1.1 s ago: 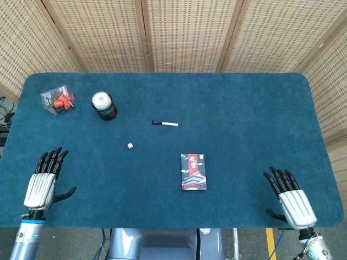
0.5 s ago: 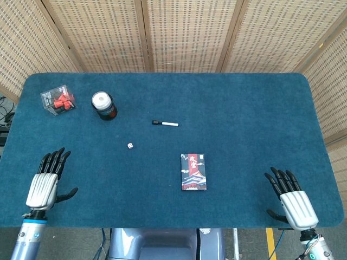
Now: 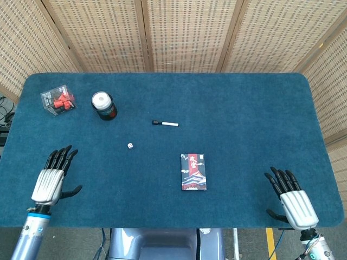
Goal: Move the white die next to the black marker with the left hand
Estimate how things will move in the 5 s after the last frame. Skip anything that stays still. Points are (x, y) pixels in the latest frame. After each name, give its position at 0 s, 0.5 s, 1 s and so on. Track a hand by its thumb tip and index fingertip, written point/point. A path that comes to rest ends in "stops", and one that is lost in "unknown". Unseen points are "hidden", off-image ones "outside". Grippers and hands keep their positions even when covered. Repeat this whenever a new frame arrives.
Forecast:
left robot hand: (82, 186)/(78, 150) (94, 168)/(101, 141) (107, 156)/(117, 137) (119, 153)/(128, 137) (127, 152)/(134, 139) (129, 151)/(135, 140) (129, 151)/(135, 141) (129, 150)/(133, 142) (129, 150)/(132, 143) (129, 149)/(132, 143) (130, 145)/(133, 138)
right robot hand: (267, 210)/(265, 173) (268, 210)/(266, 172) (269, 208)/(268, 171) (270, 207)/(269, 170) stops

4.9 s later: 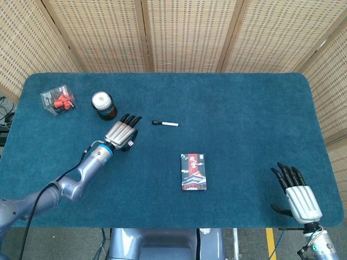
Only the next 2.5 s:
white die: (131, 143) (133, 134) (130, 131) (138, 137) (147, 127) (150, 123)
left robot hand: (130, 147)/(132, 140) (132, 138)/(134, 131) (127, 133)/(131, 123) (124, 138)/(131, 117) (108, 154)/(113, 131) (89, 179)/(92, 154)
right robot hand: (271, 205)/(272, 168) (269, 207)/(269, 170) (270, 208)/(270, 172) (275, 213)/(274, 175) (273, 211)/(272, 174) (272, 210)/(270, 173)

